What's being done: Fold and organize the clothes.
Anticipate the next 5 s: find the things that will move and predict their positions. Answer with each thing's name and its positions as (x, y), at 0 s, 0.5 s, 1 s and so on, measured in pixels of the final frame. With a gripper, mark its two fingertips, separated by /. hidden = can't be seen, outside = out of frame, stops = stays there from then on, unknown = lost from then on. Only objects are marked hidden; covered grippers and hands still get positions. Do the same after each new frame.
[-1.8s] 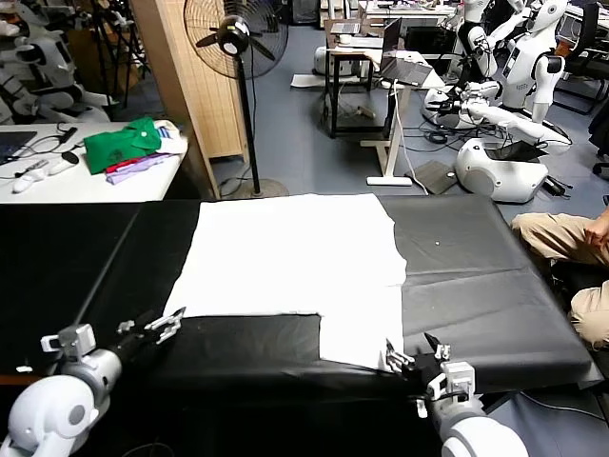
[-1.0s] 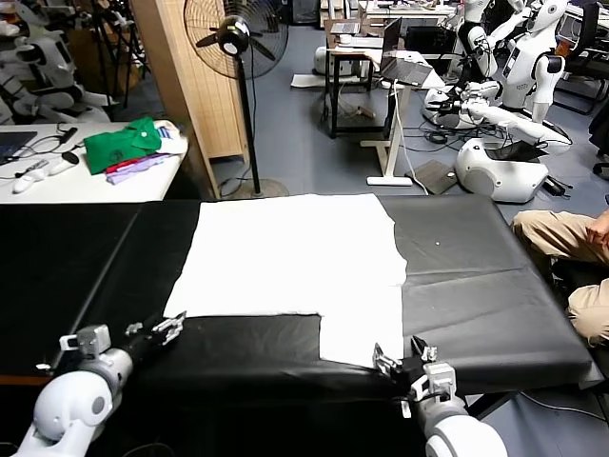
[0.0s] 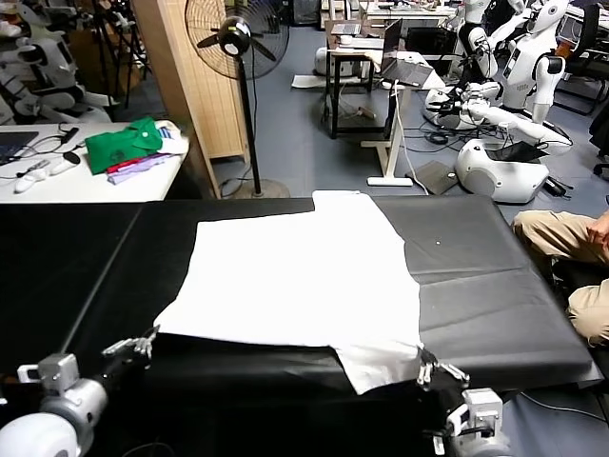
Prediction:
white printed T-shirt: (303, 284) (296, 263) (297, 258) (299, 259) (297, 269) (296, 279) (295, 289) (296, 299) stops
robot's left gripper: (165, 332)/(168, 332) (163, 293)/(166, 293) (168, 279)/(172, 280) (156, 283)/(191, 285) (166, 308)/(190, 307) (166, 313)/(169, 313) (156, 354)/(159, 355) (136, 361)/(170, 367) (142, 295)/(180, 297) (173, 259)/(204, 259) (176, 260)/(206, 259)
robot's right gripper: (409, 320)/(406, 320) (397, 270)/(395, 271) (388, 258)/(379, 261) (402, 286)/(369, 297) (391, 297)/(378, 300) (402, 311)/(399, 311) (411, 347)/(408, 347) (424, 341)/(387, 349) (419, 260)/(385, 265) (399, 228)/(370, 232) (384, 223)/(356, 226)

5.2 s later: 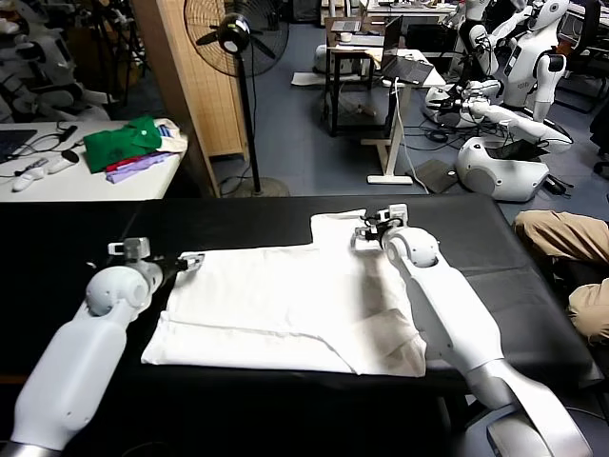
white printed T-shirt: (296, 303) (290, 300) (288, 299) (288, 300) (288, 300) (285, 304) (281, 316) (281, 328) stops
robot's left gripper: (181, 261)/(206, 260) (192, 256)/(194, 255) (194, 259)/(196, 259) (196, 262)/(198, 262) (195, 263)/(198, 263) (184, 258)/(187, 258) (167, 276)/(170, 276) (159, 308)/(163, 309) (146, 326)/(173, 331) (149, 316)/(185, 317) (164, 317)/(180, 315)
robot's right gripper: (379, 225)/(357, 228) (368, 218)/(366, 219) (371, 223)/(359, 226) (373, 226)/(355, 228) (361, 223)/(359, 223) (375, 235)/(373, 235) (385, 279)/(382, 280) (395, 323)/(393, 323) (412, 296)/(384, 303) (404, 279)/(371, 284) (381, 285)/(369, 287)

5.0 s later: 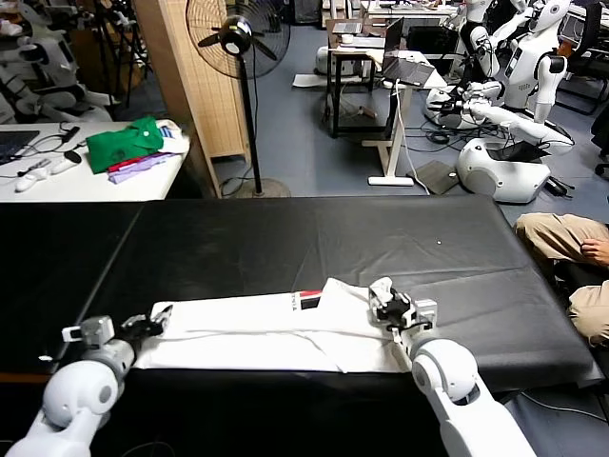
white printed T-shirt: (281, 331) (281, 317) (278, 318) (278, 318) (264, 316) (259, 315) (256, 314) (259, 314) stops
robot's left gripper: (164, 317)/(180, 315) (171, 288)/(175, 288) (144, 284)/(179, 286) (147, 312)/(176, 309) (162, 309)/(166, 309) (96, 293)/(100, 295) (244, 305)/(248, 306) (295, 299)/(299, 299) (293, 293)/(327, 300) (227, 289)/(263, 295) (196, 301)/(225, 294)
robot's right gripper: (381, 285)/(369, 287) (381, 283)/(376, 284) (405, 279)/(370, 283) (401, 281)/(366, 286) (401, 281)/(366, 286) (399, 282)/(363, 287) (415, 286)/(379, 289) (410, 287)/(374, 290) (381, 280)/(346, 287) (341, 284)/(310, 299) (344, 263)/(310, 270)

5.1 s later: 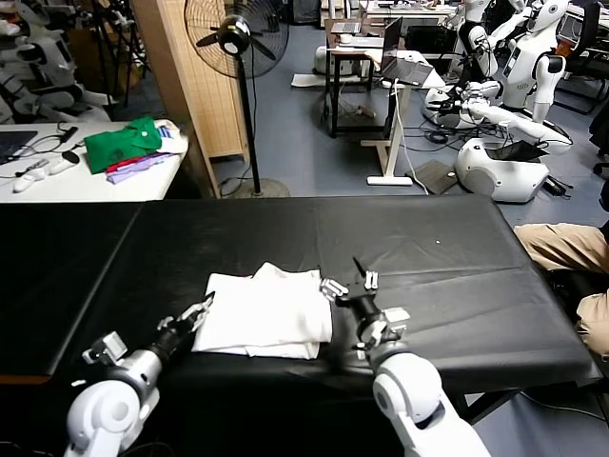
white printed T-shirt: (264, 314) (227, 309) (191, 304) (161, 298) (157, 288) (241, 321) (241, 321) (258, 313) (274, 305) (285, 301) (285, 301)
robot's left gripper: (196, 307)/(222, 296) (211, 314)/(222, 308) (206, 306)/(208, 305) (106, 278)/(110, 279) (158, 277)/(162, 278) (282, 299)/(307, 311) (265, 288)/(305, 309) (240, 290)/(281, 307) (223, 294)/(264, 307) (205, 312)/(246, 324) (172, 362)/(214, 366)
robot's right gripper: (349, 259)/(314, 265) (358, 254)/(322, 258) (380, 259)/(344, 261) (395, 264)/(358, 267) (396, 269)/(359, 272) (370, 286)/(335, 291) (333, 304)/(301, 306) (302, 300)/(298, 301) (336, 260)/(329, 264) (383, 286)/(347, 301) (416, 334)/(374, 340)

